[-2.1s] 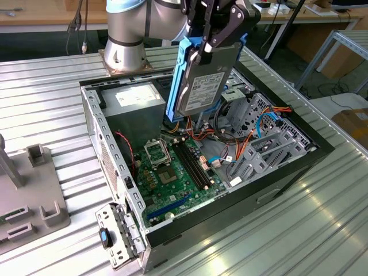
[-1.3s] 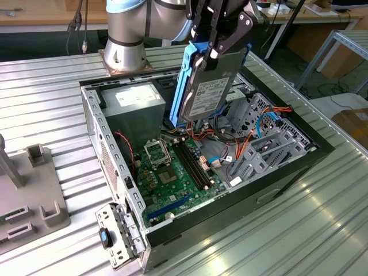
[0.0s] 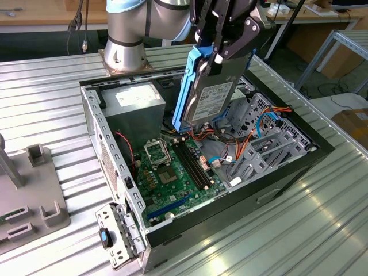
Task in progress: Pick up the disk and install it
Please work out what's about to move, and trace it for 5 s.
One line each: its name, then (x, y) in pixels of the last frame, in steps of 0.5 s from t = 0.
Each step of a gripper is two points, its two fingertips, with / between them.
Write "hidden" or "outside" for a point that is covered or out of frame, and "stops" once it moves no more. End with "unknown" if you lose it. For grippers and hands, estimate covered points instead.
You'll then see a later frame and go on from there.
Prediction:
hard disk in blue caddy: (212, 89) (212, 90) (213, 91) (215, 92) (217, 92) (221, 92) (223, 91) (229, 98) (235, 105) (240, 111) (240, 111)
gripper: (204, 61)/(214, 73) (204, 62)/(214, 73) (206, 64)/(216, 75) (207, 65)/(217, 77) (208, 65)/(219, 77) (214, 64)/(225, 76) (216, 64)/(226, 75) (222, 71)/(233, 83) (227, 76)/(239, 88) (234, 83)/(245, 95) (234, 83)/(246, 96)

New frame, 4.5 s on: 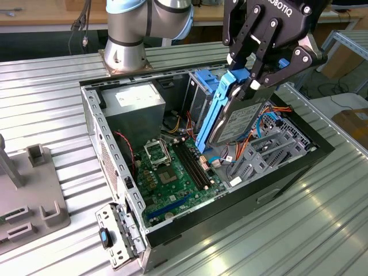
hard disk in blue caddy: (240, 111) (240, 111) (241, 111) (242, 111) (243, 112) (245, 113) (247, 115) (248, 115) (250, 114) stops
gripper: (234, 83)/(245, 95) (234, 83)/(246, 96) (234, 83)/(246, 96) (235, 83)/(247, 96) (237, 83)/(249, 96) (240, 86)/(252, 99) (240, 87)/(253, 100) (243, 86)/(255, 99) (245, 86)/(257, 99) stops

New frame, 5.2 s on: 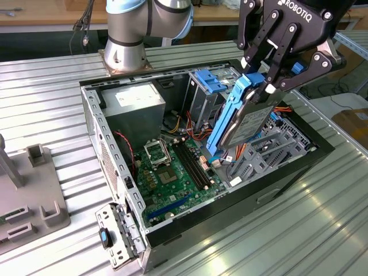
hard disk in blue caddy: (253, 114) (253, 114) (255, 114) (258, 113) (259, 112) (261, 112) (265, 112) (270, 111) (277, 108) (281, 106) (285, 105)
gripper: (247, 86)/(259, 99) (247, 86)/(259, 99) (248, 86)/(261, 99) (252, 85)/(264, 98) (252, 85)/(264, 97) (255, 84)/(267, 97) (257, 85)/(270, 98) (266, 84)/(279, 96) (277, 81)/(289, 93) (288, 79)/(300, 90) (295, 78)/(308, 88)

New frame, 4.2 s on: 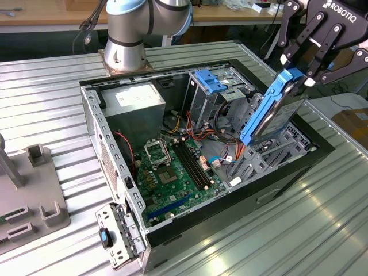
hard disk in blue caddy: (279, 106) (283, 106) (286, 105) (289, 104) (293, 103) (293, 101) (293, 99) (293, 98) (293, 95) (293, 92) (291, 92)
gripper: (283, 80)/(295, 92) (291, 78)/(303, 89) (296, 77)/(309, 88) (300, 80)/(311, 91) (301, 78)/(313, 89) (304, 74)/(316, 85) (307, 73)/(319, 83) (305, 71)/(316, 81) (303, 68)/(315, 79) (305, 64)/(316, 76) (302, 64)/(313, 75)

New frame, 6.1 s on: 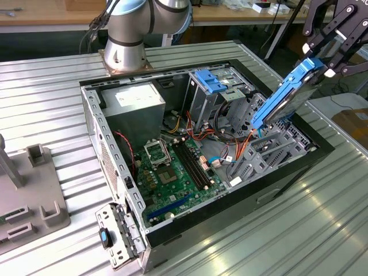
hard disk in blue caddy: (290, 95) (290, 98) (290, 101) (290, 104) (290, 107) (288, 108) (286, 110) (284, 111) (282, 112) (283, 112) (285, 110)
gripper: (303, 67)/(314, 80) (303, 71)/(315, 83) (299, 73)/(311, 86) (301, 76)/(313, 89) (299, 81)/(311, 93) (297, 82)/(309, 95) (293, 81)/(305, 94) (289, 87)/(300, 99) (287, 88)/(297, 100) (292, 85)/(302, 97) (293, 86)/(304, 97)

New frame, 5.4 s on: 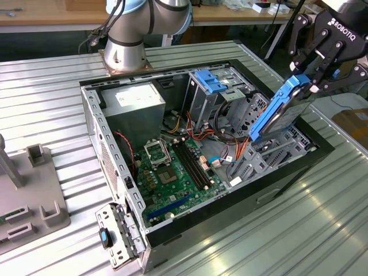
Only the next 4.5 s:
hard disk in blue caddy: (286, 108) (289, 109) (290, 110) (290, 112) (289, 113) (290, 113) (291, 115) (289, 117) stops
gripper: (292, 83)/(302, 94) (295, 83)/(305, 94) (297, 86)/(307, 97) (296, 88)/(306, 99) (295, 89)/(305, 100) (296, 89)/(306, 100) (296, 90)/(307, 102) (294, 92)/(304, 104) stops

